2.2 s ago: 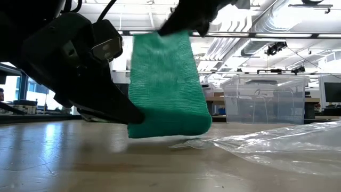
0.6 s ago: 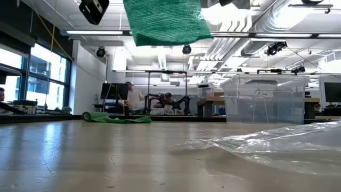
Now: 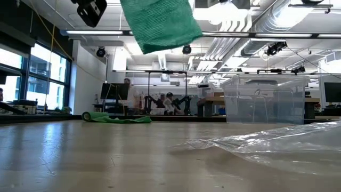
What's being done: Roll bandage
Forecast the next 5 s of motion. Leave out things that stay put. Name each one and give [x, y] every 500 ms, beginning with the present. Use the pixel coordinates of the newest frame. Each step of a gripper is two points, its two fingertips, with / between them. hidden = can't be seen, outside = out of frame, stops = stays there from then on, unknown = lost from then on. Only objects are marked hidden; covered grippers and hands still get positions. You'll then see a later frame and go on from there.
dark green bandage roll: [158, 4] [156, 16] [156, 17] [157, 13] [162, 6] [164, 1] [159, 0] hidden hidden hidden [155, 0]
robot's left gripper: outside [129, 5]/[128, 2] [129, 5]/outside [106, 25]/[101, 15] [149, 11]/[151, 1] [153, 9]/[154, 8] outside outside outside [108, 15]/outside outside
robot's right gripper: outside outside/[176, 2] outside outside outside outside outside outside outside outside outside

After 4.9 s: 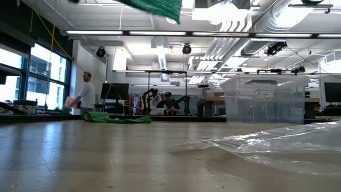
dark green bandage roll: [155, 0] [155, 0] [158, 0] [159, 0] hidden hidden hidden hidden hidden hidden [164, 64]
robot's left gripper: outside outside outside outside outside outside outside outside outside outside [149, 57]/[149, 56]
robot's right gripper: outside outside outside outside outside outside outside outside outside outside [171, 30]/[171, 30]

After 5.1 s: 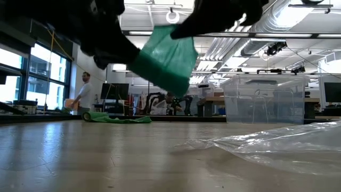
dark green bandage roll: [164, 64] [167, 65] [167, 73] [169, 83] [172, 91] [173, 98] [168, 103] [163, 108] [160, 116] stops
robot's left gripper: [147, 64]/[147, 64] [148, 66]/[148, 62] [147, 68]/[146, 61] [143, 76]/[141, 70] [148, 100]/[148, 98] [154, 113]/[154, 112] [150, 118]/[151, 117] [143, 129]/[143, 129] [138, 129]/[138, 129] [130, 114]/[130, 114] [130, 114]/[130, 114]
robot's right gripper: [172, 38]/[172, 38] [167, 45]/[167, 45] [166, 56]/[166, 56] [166, 64]/[166, 64] [162, 70]/[162, 70] [162, 70]/[162, 70] [163, 77]/[163, 77] [158, 86]/[158, 86] [156, 102]/[159, 105] [156, 98]/[161, 99] [161, 110]/[161, 112]

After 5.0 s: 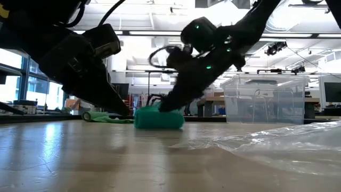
dark green bandage roll: [159, 118] [156, 119] [156, 119] [161, 120] [164, 120] [165, 121] [165, 121] [167, 121] [168, 122] [175, 122] [185, 119]
robot's left gripper: [130, 114]/[130, 114] [132, 106]/[132, 106] [137, 95]/[137, 95] [149, 110]/[149, 109] [154, 91]/[154, 91] [148, 121]/[148, 121] [159, 117]/[159, 117] [157, 118]/[157, 118] [163, 111]/[163, 111] [164, 111]/[164, 111] [173, 98]/[173, 98]
robot's right gripper: [159, 110]/[162, 110] [159, 101]/[162, 102] [168, 111]/[167, 107] [172, 113]/[172, 108] [174, 107]/[172, 104] [185, 118]/[181, 117] [174, 98]/[171, 97] [196, 127]/[189, 127] [173, 91]/[171, 92] [183, 121]/[184, 122] [222, 126]/[220, 125]

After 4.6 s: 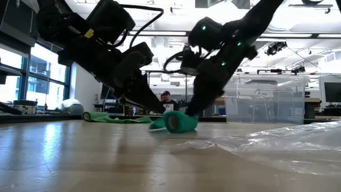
dark green bandage roll: [177, 122] [186, 118] [186, 121] stops
clear plastic zipper bag: [290, 146] [290, 146] [290, 146] [290, 146] [290, 146] [289, 147] [268, 136] [213, 88] [184, 64] [183, 69] [183, 73]
robot's left gripper: [165, 109]/[165, 109] [172, 98]/[172, 98] [169, 111]/[169, 110] [168, 102]/[168, 102] [153, 79]/[153, 79] [145, 88]/[145, 88] [151, 82]/[151, 82] [169, 31]/[169, 31] outside [191, 4]/outside [194, 22]/[198, 14]
robot's right gripper: [192, 121]/[191, 122] [219, 117]/[218, 117] [188, 96]/[188, 96] [187, 103]/[187, 105] [242, 85]/[236, 88] [265, 141]/[251, 140] [252, 144]/[250, 143] [227, 26]/[227, 26] [226, 17]/[226, 17] [219, 24]/[219, 24] [218, 22]/[218, 22]

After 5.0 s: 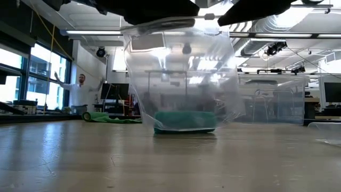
clear plastic zipper bag: [183, 73] [184, 74] [184, 75] [184, 74] [183, 71] [182, 67] [181, 64] [182, 62] [184, 60] [186, 57] [187, 56]
robot's left gripper: [194, 22]/[198, 14] [193, 29]/[193, 28] [193, 27]/[193, 27] [193, 26]/[193, 26] [197, 12]/[200, 6] [197, 16]/[197, 16] [197, 16]/[197, 16] [197, 12]/[197, 12] [199, 9]/[199, 8] stops
robot's right gripper: [218, 22]/[218, 22] [218, 20]/[217, 21] [213, 13]/[209, 18] [211, 15]/[211, 15] [210, 11]/[210, 11] [210, 10]/[209, 11] [220, 6]/[216, 14] [216, 6]/[214, 9] [214, 1]/[214, 1] stops

